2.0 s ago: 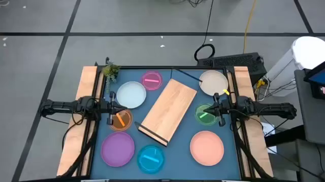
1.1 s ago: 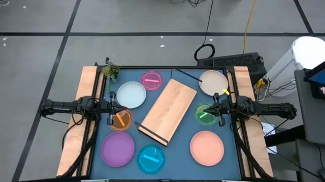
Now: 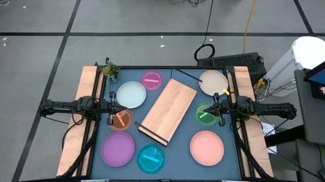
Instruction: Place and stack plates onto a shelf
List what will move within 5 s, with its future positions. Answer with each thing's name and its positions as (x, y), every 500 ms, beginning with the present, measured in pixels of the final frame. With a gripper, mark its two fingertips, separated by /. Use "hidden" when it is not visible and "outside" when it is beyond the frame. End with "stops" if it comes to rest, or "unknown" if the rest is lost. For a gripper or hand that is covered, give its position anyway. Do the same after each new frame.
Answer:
robot's right gripper: (203, 112)/(203, 112) (202, 108)/(202, 108) (203, 107)/(203, 107) (203, 107)/(203, 107) (205, 102)/(205, 102) (203, 93)/(203, 93) (204, 87)/(204, 87) (206, 91)/(206, 91) (206, 94)/(206, 94) stops

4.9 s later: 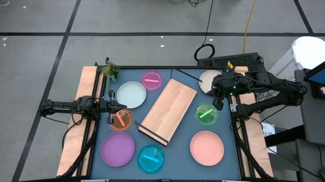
robot's left gripper: (127, 107)/(127, 107) (123, 97)/(123, 97) (124, 89)/(124, 89) (137, 88)/(137, 88) (147, 98)/(147, 98) stops
robot's right gripper: (206, 94)/(206, 94) (207, 94)/(207, 94) (207, 94)/(207, 94) (206, 97)/(206, 97) (207, 99)/(207, 99) (215, 99)/(215, 99) (216, 98)/(217, 97) (210, 98)/(213, 93) (210, 97)/(211, 91) (211, 99)/(212, 93) (212, 99)/(212, 96)

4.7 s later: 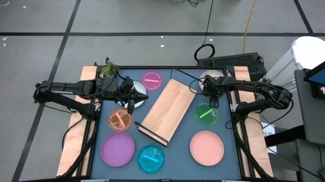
beige plate: (214, 83) (215, 83) (216, 82) (218, 76) (221, 68) (221, 62) (211, 62) (200, 63) (184, 72) (169, 86) (171, 94)
robot's right gripper: (211, 99)/(212, 94) (211, 98)/(212, 97) (214, 95)/(214, 95) (217, 90)/(217, 90) (219, 81)/(219, 81) (218, 77)/(218, 77) (212, 78)/(212, 78) (202, 80)/(202, 80) (190, 91)/(190, 91) (179, 102)/(179, 102) (182, 109)/(182, 109)

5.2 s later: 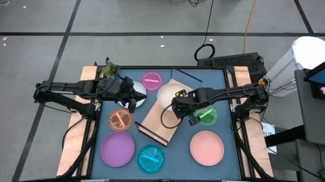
beige plate: (172, 97) (174, 97) (176, 94) (176, 93) (176, 93) (176, 93) stops
robot's left gripper: (147, 96)/(147, 96) (147, 96)/(147, 96) (147, 96)/(147, 96) (147, 96)/(147, 96) (147, 95)/(147, 96) (146, 95)/(146, 95) (146, 95)/(146, 95) (146, 95)/(146, 95) (132, 98)/(132, 98) (120, 109)/(121, 110) (116, 118)/(120, 120)
robot's right gripper: (183, 110)/(183, 110) (184, 110)/(184, 110) (184, 106)/(184, 106) (183, 104)/(183, 104) (184, 105)/(184, 105) (184, 106)/(184, 106) (184, 106)/(184, 106) (185, 108)/(183, 105) (187, 105)/(186, 100) (186, 107)/(187, 102) (185, 113)/(186, 108)

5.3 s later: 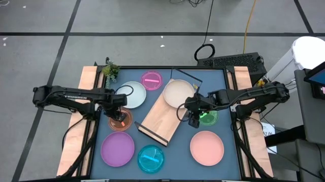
translucent orange plate: (120, 119) (120, 119) (120, 119) (120, 119) (120, 119) (120, 119) (121, 119) (123, 118) (124, 118) (128, 111) (136, 98)
robot's left gripper: (114, 118)/(118, 121) (114, 115)/(119, 117) (115, 108)/(118, 111) (113, 106)/(117, 109) (114, 106)/(118, 109) (111, 111)/(115, 114) (114, 111)/(116, 112) (116, 111)/(116, 111) (116, 112)/(116, 112) (119, 104)/(119, 104) (125, 92)/(125, 92)

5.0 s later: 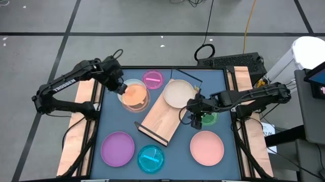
translucent orange plate: (136, 98) (144, 100) (152, 103) (157, 107) (160, 115) (162, 119) stops
robot's left gripper: (125, 92)/(125, 92) (131, 90)/(131, 90) (144, 97)/(144, 97) (146, 99)/(146, 99) (152, 107)/(152, 107) (153, 112)/(153, 112) (152, 113)/(152, 113) (152, 113)/(152, 113) (151, 114)/(153, 114) (149, 118)/(151, 119) (144, 111)/(145, 112)
robot's right gripper: (187, 117)/(188, 112) (198, 110)/(200, 105) (202, 109)/(204, 104) (204, 113)/(206, 108) (205, 113)/(207, 109) (205, 113)/(207, 109) (205, 113)/(207, 109) (205, 113)/(207, 109) (205, 113)/(207, 109) (206, 115)/(208, 111) (209, 117)/(213, 115)

